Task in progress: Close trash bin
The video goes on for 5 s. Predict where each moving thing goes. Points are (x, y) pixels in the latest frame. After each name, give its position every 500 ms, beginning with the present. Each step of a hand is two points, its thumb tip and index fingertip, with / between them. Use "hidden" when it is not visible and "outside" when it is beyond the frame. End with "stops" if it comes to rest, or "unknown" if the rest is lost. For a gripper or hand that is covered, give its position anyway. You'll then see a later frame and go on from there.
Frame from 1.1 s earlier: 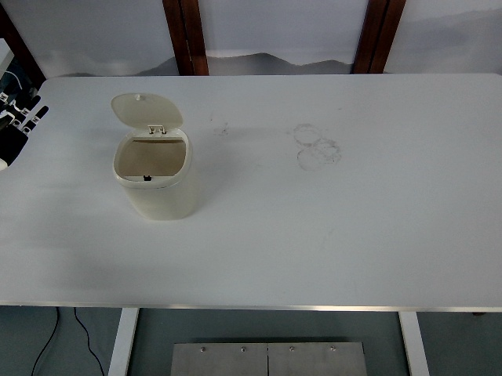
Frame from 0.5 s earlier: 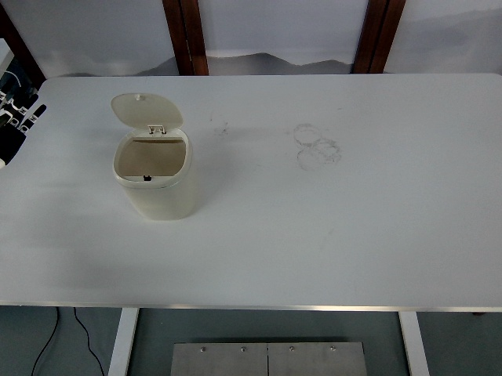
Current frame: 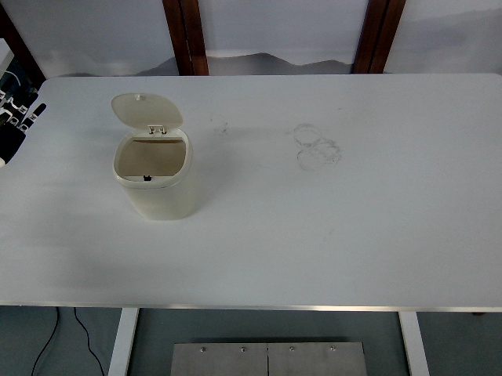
cream trash bin lid: (147, 112) (147, 112) (147, 112) (147, 112) (147, 112) (147, 112) (147, 112) (147, 112) (147, 117) (148, 131) (150, 147)
black and white robot hand: (9, 115)/(15, 79) (9, 115)/(15, 79) (5, 113)/(15, 77) (6, 98)/(22, 54) (14, 76)/(40, 19) (50, 87)/(81, 26) (101, 111)/(126, 50) (119, 125)/(149, 65) (137, 150)/(174, 93) (139, 172)/(180, 117) (132, 194)/(175, 142)

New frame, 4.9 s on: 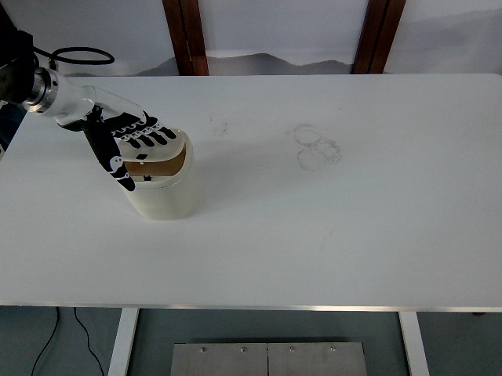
cream trash bin lid: (150, 144) (150, 152) stops
black and white robot hand: (133, 190)/(175, 137) (129, 205)/(173, 153) (127, 211)/(169, 160) (128, 202)/(169, 152) (131, 159)/(163, 109) (128, 95)/(142, 46) (82, 31)/(76, 4) outside outside (17, 137)/(13, 98) (20, 143)/(15, 105)

